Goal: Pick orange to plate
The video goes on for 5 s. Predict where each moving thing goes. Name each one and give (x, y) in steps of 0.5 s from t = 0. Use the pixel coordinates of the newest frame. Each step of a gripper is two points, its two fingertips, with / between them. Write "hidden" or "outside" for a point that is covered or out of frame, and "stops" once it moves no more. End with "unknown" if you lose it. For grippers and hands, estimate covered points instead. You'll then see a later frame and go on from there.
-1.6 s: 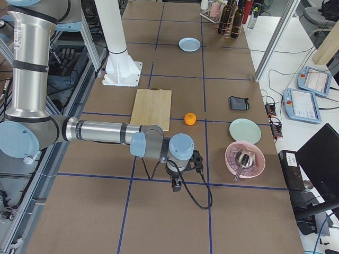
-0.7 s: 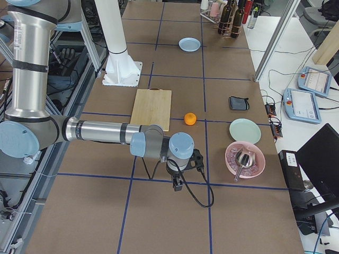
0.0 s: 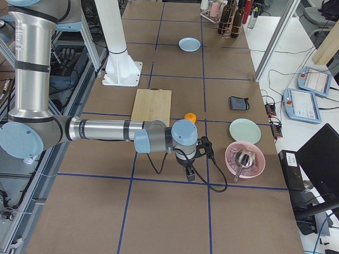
light blue plate: (190, 44) (190, 44) (190, 44) (190, 44) (190, 44) (190, 44) (190, 45) (189, 53) (188, 64) (187, 74) (187, 76)
robot's left gripper: outside outside (202, 8)/(197, 12) (195, 26)/(193, 30) (191, 34)/(191, 38) (191, 37)/(190, 39) (191, 38)/(191, 39) (196, 43)/(195, 43) (190, 63)/(190, 63) (186, 68)/(186, 69) (190, 59)/(189, 63)

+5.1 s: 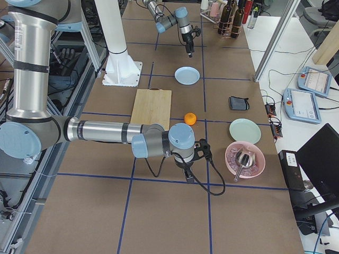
orange: (190, 119) (190, 119) (190, 119) (190, 119) (190, 119) (190, 119) (190, 119) (190, 119) (190, 119) (193, 105) (194, 92)
robot's left gripper: (193, 52)/(191, 56) (207, 20)/(202, 25) outside/(204, 2) outside outside stops
robot's right gripper: (183, 161)/(189, 179) (185, 156)/(192, 173) (189, 144)/(197, 161) (198, 123)/(204, 138) (198, 112)/(204, 126) (195, 108)/(199, 120) (190, 111)/(194, 122) (188, 113)/(192, 123) (189, 115)/(192, 125) (191, 110)/(194, 118) (194, 86)/(195, 93)

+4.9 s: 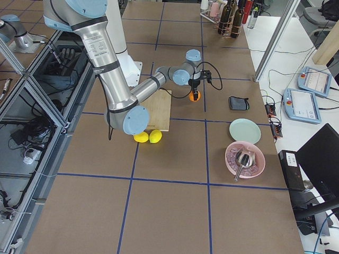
orange: (195, 96) (192, 83) (190, 73) (190, 74) (189, 74) hidden hidden hidden hidden (189, 75) (189, 75)
robot's right gripper: (194, 93)/(195, 100) (193, 75)/(193, 81) (190, 71)/(189, 77) (189, 71)/(188, 78) (195, 65)/(195, 73) (207, 74)/(209, 84) (209, 104)/(216, 117) (197, 141)/(205, 157) (174, 168)/(175, 187) (169, 171)/(169, 191) (169, 171)/(170, 191)

